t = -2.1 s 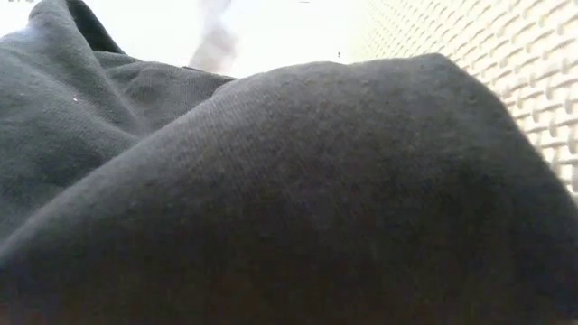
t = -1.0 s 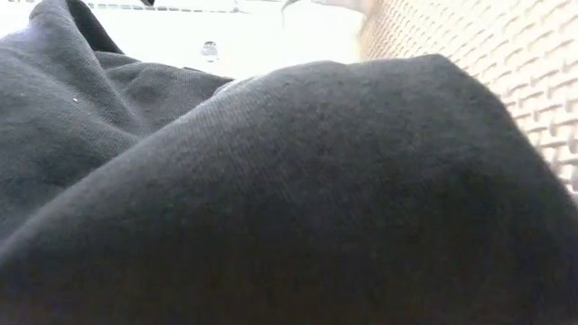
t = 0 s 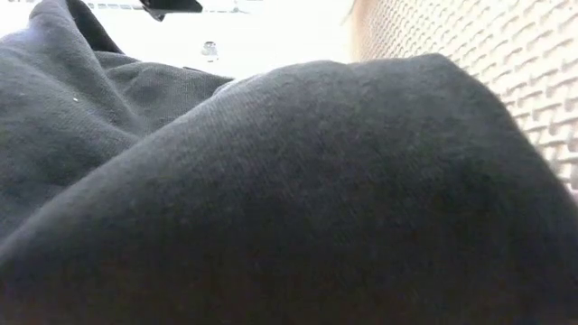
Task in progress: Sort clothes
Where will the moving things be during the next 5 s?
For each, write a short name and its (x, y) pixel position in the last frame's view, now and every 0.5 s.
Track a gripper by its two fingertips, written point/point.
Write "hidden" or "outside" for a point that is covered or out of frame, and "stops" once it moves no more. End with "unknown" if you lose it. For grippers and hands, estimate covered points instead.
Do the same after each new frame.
robot's left gripper: (200, 8)/outside (200, 10)/outside (195, 19)/(184, 5) (191, 25)/(180, 12) (188, 30)/(176, 18) (191, 58)/(179, 51) (196, 65)/(183, 56) (205, 71)/(191, 63) (211, 75)/(198, 66) (243, 60)/(228, 47) (294, 56)/(277, 34)
robot's right gripper: outside outside outside/(568, 176) outside/(549, 2) outside outside outside outside outside outside outside

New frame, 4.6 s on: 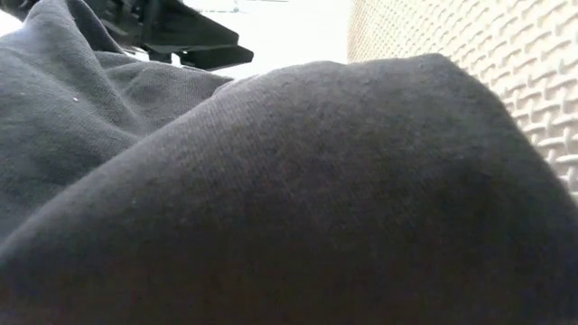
robot's left gripper: (252, 55)/(238, 42) (307, 56)/(296, 35) (326, 38)/(332, 30) (338, 29)/(338, 29) outside outside outside outside outside outside outside

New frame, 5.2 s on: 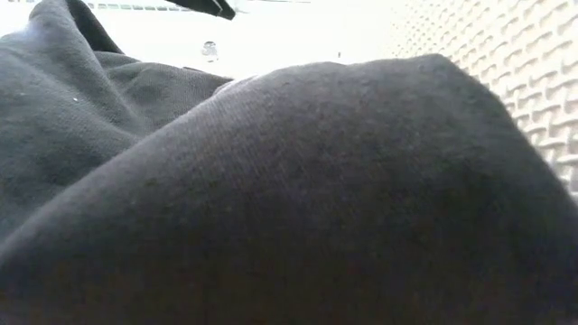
robot's left gripper: (231, 18)/(218, 16) (227, 28)/(214, 27) (227, 28)/(213, 27) (227, 28)/(213, 27) (226, 29)/(212, 28) (224, 25)/(210, 23) outside outside outside outside outside
robot's right gripper: outside (495, 56)/(495, 56) (485, 107)/(484, 108) (503, 100)/(492, 110) outside outside outside outside outside outside outside

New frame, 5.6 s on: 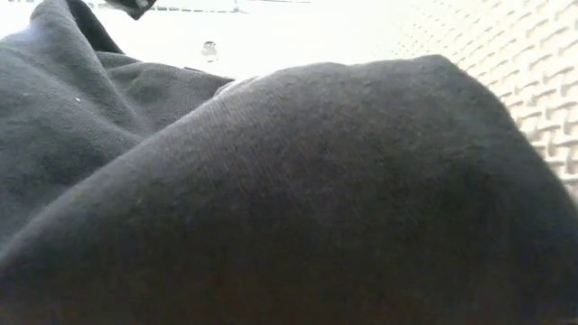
dark grey garment: (273, 186) (273, 186) (273, 186) (273, 186) (230, 191) (238, 200) (235, 201) stops
white garment: hidden hidden hidden hidden (41, 77) (90, 63) (119, 56) (148, 48) (169, 38) (181, 32) hidden
white paper label: hidden hidden hidden hidden hidden (47, 152) (69, 97) (90, 43) (57, 105) (29, 160) (30, 162)
robot's left gripper: (132, 10)/outside (56, 62)/outside (5, 116)/outside outside (112, 65)/(107, 65) outside outside outside outside outside outside

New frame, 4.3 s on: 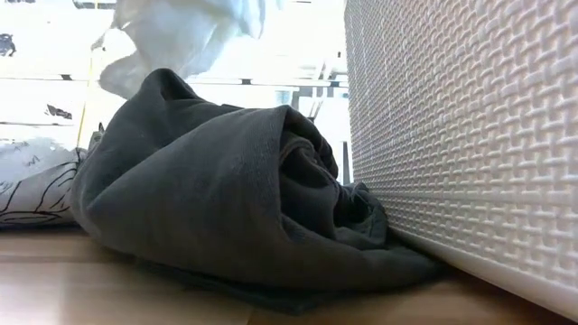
robot's left gripper: outside outside outside outside outside outside outside outside (155, 6)/outside (189, 62)/(131, 58) (199, 86)/(137, 84)
robot's right gripper: outside outside outside outside outside outside outside (556, 97)/(523, 103) outside/(562, 101) outside outside

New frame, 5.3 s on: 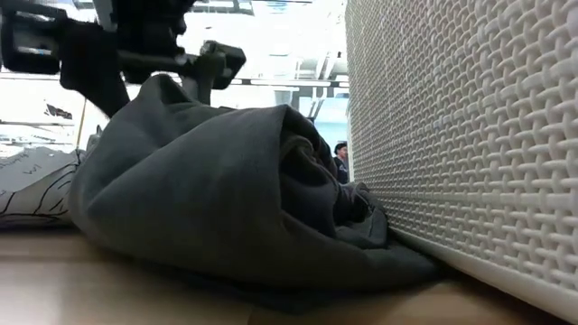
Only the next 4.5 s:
dark grey garment: (230, 203) (229, 180) (241, 128) (214, 84) (158, 50) (154, 45) (157, 53) (154, 57) (150, 60) (145, 63)
white woven basket: (475, 135) (475, 135) (472, 142) (463, 148) (452, 152) stops
white paper label: (30, 168) (20, 159) (22, 172) (51, 194) (93, 204) (88, 212) stops
robot's left gripper: (201, 141)/(140, 146) (143, 102)/(139, 101) outside outside outside outside outside outside outside outside
robot's right gripper: outside outside outside outside outside outside outside outside/(175, 13) outside outside/(167, 1)

